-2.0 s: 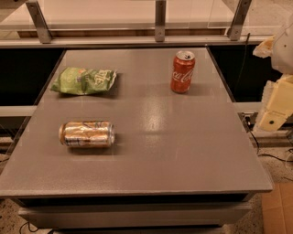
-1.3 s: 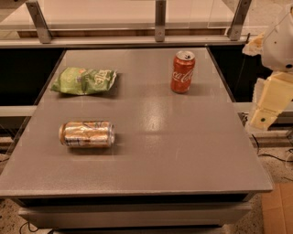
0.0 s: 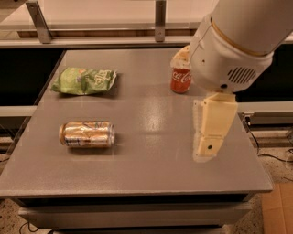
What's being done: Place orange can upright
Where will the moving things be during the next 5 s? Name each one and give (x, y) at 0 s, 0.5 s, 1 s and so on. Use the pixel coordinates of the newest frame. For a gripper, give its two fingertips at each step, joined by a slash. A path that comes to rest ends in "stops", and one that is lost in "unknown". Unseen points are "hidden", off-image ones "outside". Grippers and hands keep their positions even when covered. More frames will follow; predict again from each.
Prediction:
robot gripper: (201, 159)/(173, 64) (181, 168)/(149, 65) (174, 171)/(141, 66) (174, 171)/(141, 66) (143, 167)/(120, 70) (106, 163)/(94, 76) (86, 160)/(80, 80) (81, 161)/(76, 86) (82, 162)/(79, 92) (83, 161)/(81, 99) (85, 153)/(83, 115)

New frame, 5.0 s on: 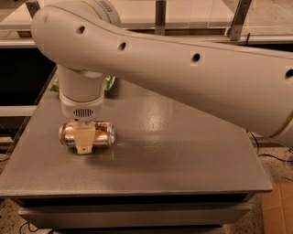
orange can: (87, 134) (87, 132) (86, 130) (82, 125) (78, 121) (71, 120) (60, 126) (54, 126) (49, 126) (45, 125) (42, 124)
robot gripper: (85, 153)/(83, 115) (85, 148)/(83, 120) (84, 145)/(82, 118) (80, 141)/(77, 113) (75, 136)/(72, 108) (68, 135)/(65, 106) (55, 141)/(52, 110) (50, 141)/(47, 109) (44, 140)/(42, 109) (38, 139)/(38, 107) (33, 138)/(36, 106)

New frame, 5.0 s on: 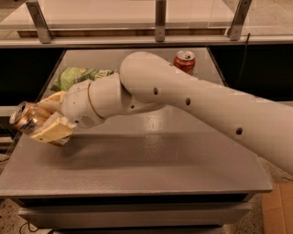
orange can: (42, 124) (39, 124) (37, 124) (38, 124) (38, 125) (39, 125) (39, 125) (39, 125) (40, 124) (41, 124) (37, 128)
robot gripper: (33, 138)/(36, 106) (30, 137)/(34, 105) (29, 137)/(34, 105) (30, 138)/(36, 106) (32, 139)/(38, 107) (33, 140)/(40, 108) (33, 140)/(41, 108) (34, 140)/(41, 109) (34, 140)/(42, 109) (36, 141)/(45, 110) (38, 154)/(55, 104)

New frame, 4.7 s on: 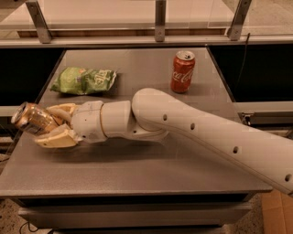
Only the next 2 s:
orange can: (42, 123) (34, 130) (33, 129) (35, 125) (38, 119)
robot gripper: (36, 141)/(46, 110) (39, 161)/(60, 101) (41, 168)/(65, 98) (42, 168)/(66, 97) (43, 168)/(68, 97)

